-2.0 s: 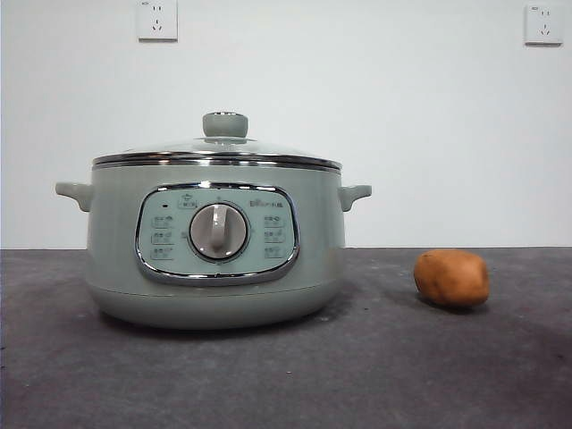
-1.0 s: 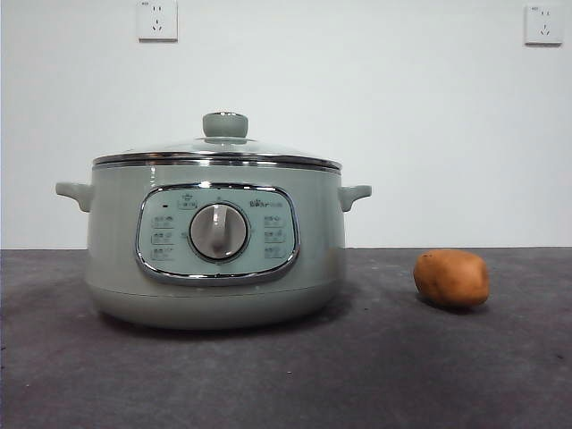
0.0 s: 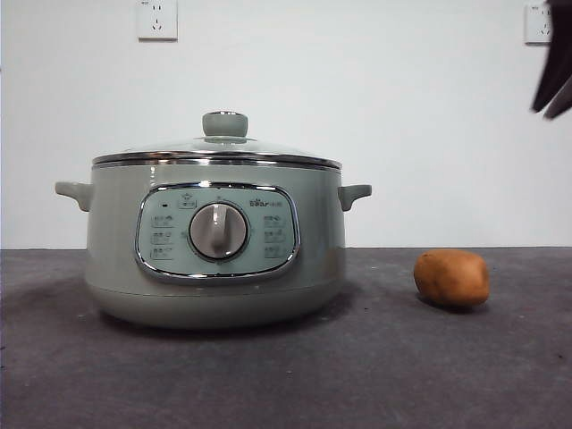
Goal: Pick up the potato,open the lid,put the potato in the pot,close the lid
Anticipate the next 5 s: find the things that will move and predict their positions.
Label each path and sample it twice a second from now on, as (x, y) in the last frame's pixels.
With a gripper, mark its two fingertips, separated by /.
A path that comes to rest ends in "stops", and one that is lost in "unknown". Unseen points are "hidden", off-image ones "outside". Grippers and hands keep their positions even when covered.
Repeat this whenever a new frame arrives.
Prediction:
orange-brown potato: (451, 278) (451, 278) (451, 278) (465, 250) (506, 158) (546, 83) (554, 79) (512, 78) (421, 77) (247, 137) hidden
glass pot lid with knob: (218, 148) (218, 148) (218, 148) (218, 148) (218, 148) (218, 148) (218, 148) (188, 134) (125, 102) (19, 106) (8, 108)
left gripper: outside (0, 136)/(45, 107) (0, 137)/(46, 108) (49, 112)/(119, 72) (154, 101)/(217, 64) (196, 136)/(261, 117) (200, 135)/(255, 129) (175, 113)/(217, 114) (113, 76)/(155, 78) (7, 79)/(52, 84) (1, 80)/(39, 85)
right gripper: (534, 111)/(547, 118) (424, 197)/(506, 222) (415, 279)/(493, 287) (432, 261)/(503, 260) (489, 170)/(543, 159) (537, 94)/(570, 85) (546, 88)/(570, 80) (497, 86)/(536, 80) (392, 84)/(460, 80) (218, 144)/(275, 152) (208, 218)/(269, 224)

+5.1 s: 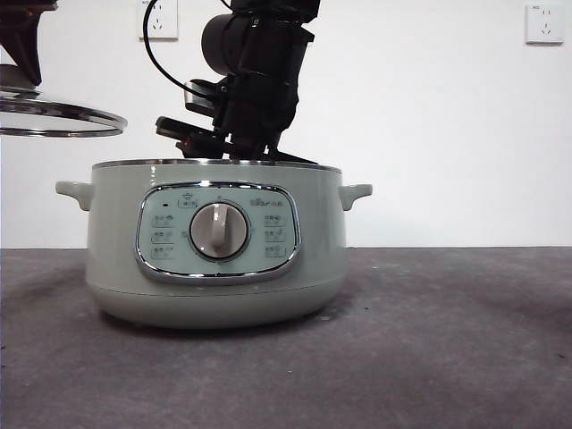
glass pot lid with knob: (6, 108) (10, 110) (17, 114) (100, 109) (188, 132) (214, 143) (220, 146) stops
left gripper: (0, 80)/(38, 85) (0, 80)/(42, 85) (0, 82)/(49, 89) (82, 79)/(129, 82) (172, 107)/(217, 104) (198, 122)/(243, 121) (205, 129)/(248, 128) (205, 130)/(247, 130) (175, 84)/(236, 67) outside outside
right gripper: (207, 227)/(268, 232) (199, 227)/(277, 236) (185, 130)/(271, 153) (292, 22)/(370, 44) (381, 22)/(459, 48) outside outside outside outside outside outside

